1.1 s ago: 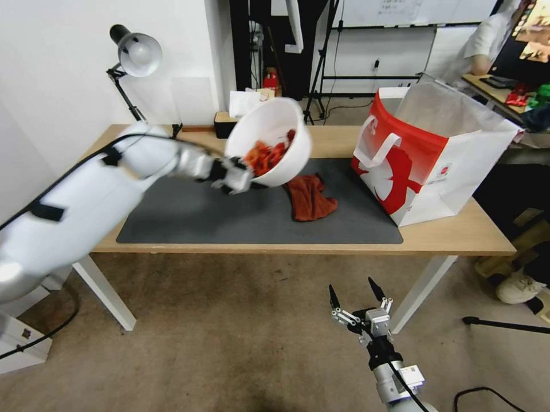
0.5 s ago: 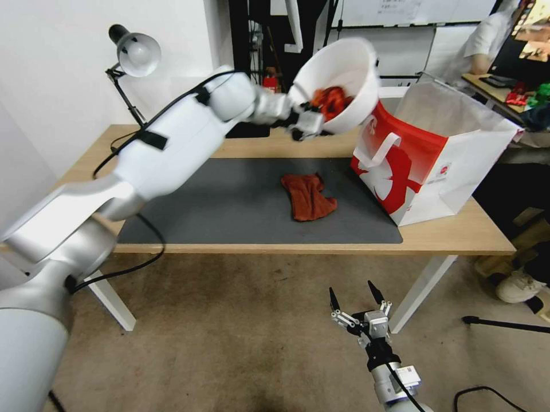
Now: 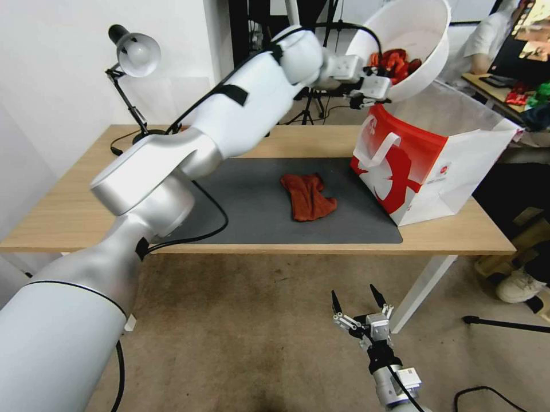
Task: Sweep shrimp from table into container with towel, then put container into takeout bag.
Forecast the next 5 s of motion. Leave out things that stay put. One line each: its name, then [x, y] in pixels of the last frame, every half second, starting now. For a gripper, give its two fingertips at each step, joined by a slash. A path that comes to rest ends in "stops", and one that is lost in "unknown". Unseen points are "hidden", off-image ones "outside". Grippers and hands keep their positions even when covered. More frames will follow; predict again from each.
white plastic container with shrimp: [399, 48] [427, 77] [439, 120] [437, 136] [433, 144] stops
robot's left gripper: [387, 100]/[387, 100] [401, 127]/[401, 128] [419, 125]/[407, 143] [432, 81]/[429, 127] [361, 85]/[406, 87] [280, 112]/[317, 116] [203, 175]/[239, 185] [164, 254]/[204, 259] [160, 264]/[199, 268] [158, 261]/[198, 264] [159, 261]/[198, 264]
robot's right gripper: [371, 287]/[334, 293] [376, 287]/[338, 293] [375, 288]/[338, 294] [373, 289]/[336, 295] [366, 289]/[330, 296] [366, 287]/[329, 294] [372, 287]/[333, 293] [372, 283]/[334, 291] [373, 271]/[335, 280] [366, 271]/[329, 281] [366, 271]/[329, 281]

